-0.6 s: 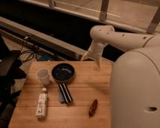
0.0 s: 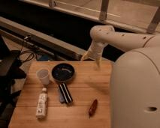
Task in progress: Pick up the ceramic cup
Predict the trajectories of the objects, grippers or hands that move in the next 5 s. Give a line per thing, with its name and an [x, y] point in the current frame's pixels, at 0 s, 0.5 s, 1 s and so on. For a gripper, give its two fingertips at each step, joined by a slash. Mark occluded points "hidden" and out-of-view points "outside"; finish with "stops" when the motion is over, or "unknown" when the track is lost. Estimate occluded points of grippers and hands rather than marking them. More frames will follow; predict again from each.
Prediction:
robot gripper: [81, 60]/[100, 67] [79, 59]/[98, 67] [77, 59]/[96, 66] [76, 58]/[94, 66] [74, 58]/[92, 65] [72, 57]/[90, 65] [70, 57]/[88, 64] [68, 56]/[86, 64] [66, 55]/[85, 63] [64, 55]/[82, 63] [62, 57]/[80, 65]

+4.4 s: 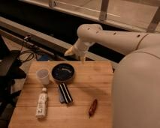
robot gripper: [65, 55]/[83, 63] [62, 57]/[80, 64] [59, 58]/[77, 66] [57, 60]/[75, 67] [54, 62]/[72, 68] [52, 63]/[69, 69] [49, 65]/[66, 71] [46, 66]/[63, 72] [44, 68]/[60, 73] [41, 70]/[58, 75] [38, 71]/[55, 76]

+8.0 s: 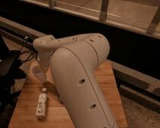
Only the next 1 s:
white cup: [40, 73] [38, 68] [35, 59]
robot gripper: [43, 70]/[46, 72] [41, 65]/[44, 67] [39, 57]/[42, 59]

